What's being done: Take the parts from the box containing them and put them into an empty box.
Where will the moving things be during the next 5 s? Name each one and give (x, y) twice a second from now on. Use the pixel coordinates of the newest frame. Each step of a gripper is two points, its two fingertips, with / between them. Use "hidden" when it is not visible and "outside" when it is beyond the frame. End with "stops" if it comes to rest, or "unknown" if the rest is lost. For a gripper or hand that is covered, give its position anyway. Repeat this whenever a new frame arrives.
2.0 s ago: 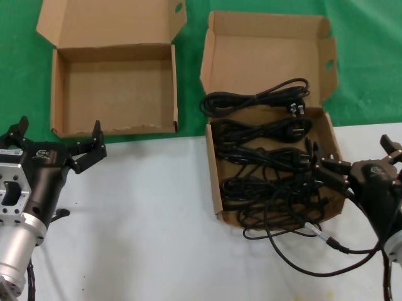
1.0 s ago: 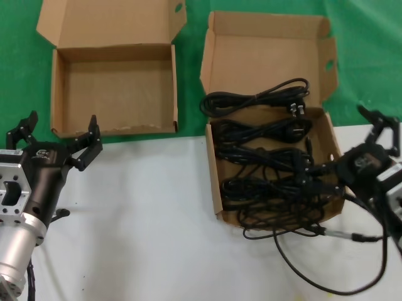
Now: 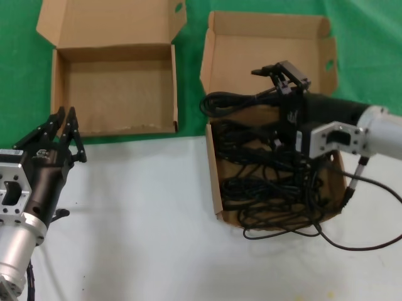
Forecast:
bundled black power cord: (256, 99) (256, 99) (255, 98) (251, 87) (218, 51) (149, 39) (147, 60) (146, 68) stops
robot's left gripper: (59, 109)/(74, 110) (64, 108)/(69, 109) (64, 108)/(69, 109) (64, 108)/(69, 109) (64, 108)/(69, 109) (64, 108)/(69, 109) (64, 108)/(69, 109) (64, 108)/(69, 109) (59, 110)/(71, 111) (48, 113)/(77, 114) (31, 118)/(86, 120)
robot's right gripper: (256, 136)/(255, 77) (248, 120)/(243, 80) (244, 114)/(241, 96) (241, 102)/(240, 94) (200, 61)/(199, 54) (129, 47)/(127, 39) (134, 34)/(132, 16) (186, 49)/(191, 4) (201, 71)/(223, 4) (220, 87)/(264, 23) (244, 101)/(301, 52)

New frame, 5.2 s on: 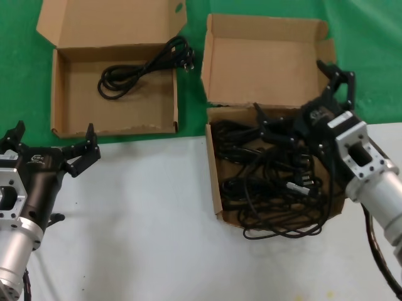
robot's left gripper: (26, 121)/(88, 123) (20, 125)/(89, 127) stops
robot's right gripper: (255, 108)/(315, 65) (286, 127)/(350, 102) (310, 143)/(375, 131) stops

